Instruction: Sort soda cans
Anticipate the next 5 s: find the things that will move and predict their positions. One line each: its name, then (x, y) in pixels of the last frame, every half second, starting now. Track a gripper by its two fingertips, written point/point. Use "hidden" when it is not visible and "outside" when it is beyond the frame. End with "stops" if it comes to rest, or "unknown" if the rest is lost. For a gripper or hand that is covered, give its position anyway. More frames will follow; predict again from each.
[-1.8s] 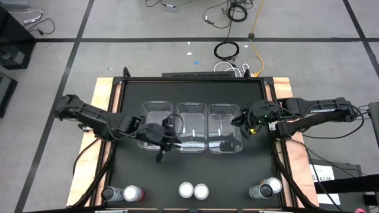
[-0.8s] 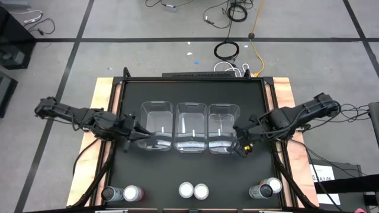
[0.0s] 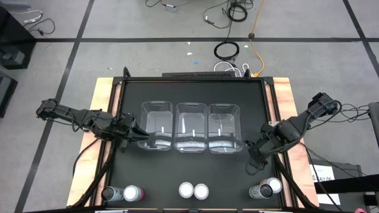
robot's right gripper: (253, 157)/(256, 147) (263, 177)/(265, 161) (271, 187)/(269, 170) (270, 191)/(267, 173) (263, 191)/(261, 173) (262, 189)/(262, 169) (263, 194)/(263, 175) (264, 201)/(262, 182) (262, 201)/(261, 182) (262, 201)/(261, 182) (262, 197)/(261, 184)

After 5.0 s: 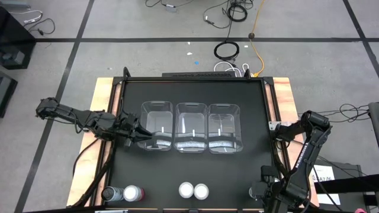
silver can with dark top: (261, 191) (258, 188) (241, 171) (218, 142) (205, 124) (198, 119) (195, 117) stops
robot's right gripper: (262, 197)/(261, 184) (259, 194)/(259, 182) (247, 175)/(248, 163) (222, 141)/(223, 129) (202, 121)/(203, 111) (198, 113)/(201, 104) (195, 115)/(199, 107) (195, 116)/(200, 106) (195, 116)/(200, 106) (198, 115)/(202, 104) (197, 113)/(202, 103)

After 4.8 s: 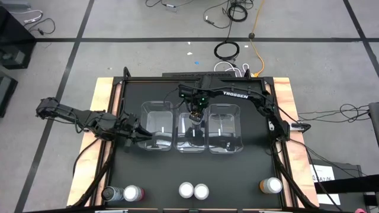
robot's right gripper: (198, 113)/(203, 103) (197, 113)/(202, 103) (199, 115)/(204, 105) (205, 110)/(212, 100) (221, 130)/(228, 118) (252, 154)/(261, 145) (265, 168)/(275, 160) (265, 180)/(274, 169) (267, 187)/(277, 173) (267, 194)/(274, 178) (270, 194)/(277, 179)

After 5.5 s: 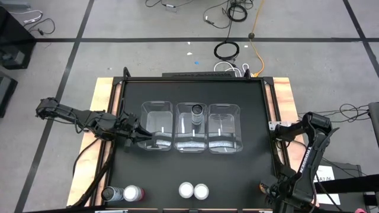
orange and white can: (271, 186) (271, 186) (262, 180) (243, 152) (232, 130) (228, 121) (228, 119) (229, 118) stops
robot's right gripper: (270, 194)/(277, 180) (271, 192)/(277, 181) (265, 184)/(272, 174) (245, 156)/(252, 148) (232, 130)/(241, 122) (229, 119)/(236, 111) (230, 120)/(235, 110) (232, 120)/(236, 110) (232, 119)/(237, 109) (232, 120)/(237, 108) (229, 117)/(234, 104)

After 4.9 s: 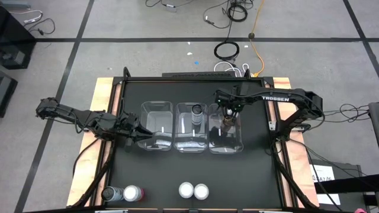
robot's right gripper: (229, 117)/(234, 105) (227, 113)/(234, 101) (220, 123)/(227, 111) (222, 143)/(229, 131) (223, 153)/(232, 141) (220, 157)/(228, 144) (214, 160)/(222, 147) (212, 161)/(219, 148) (209, 161)/(216, 148) (209, 161)/(214, 146) (211, 167)/(214, 150)

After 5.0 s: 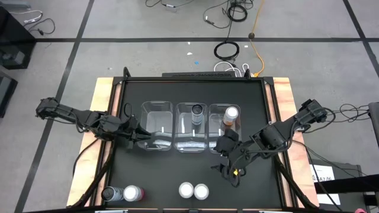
can with white top: (201, 191) (201, 191) (201, 191) hidden hidden hidden hidden hidden hidden hidden (227, 125)
robot's right gripper: (211, 167)/(214, 150) (205, 177)/(207, 160) (206, 191)/(206, 174) (201, 199)/(200, 181) (201, 195)/(201, 178) (201, 194)/(201, 181) (200, 193)/(202, 180) (211, 167)/(218, 156) (210, 140)/(217, 130) (219, 128)/(222, 116) (219, 123)/(220, 113)

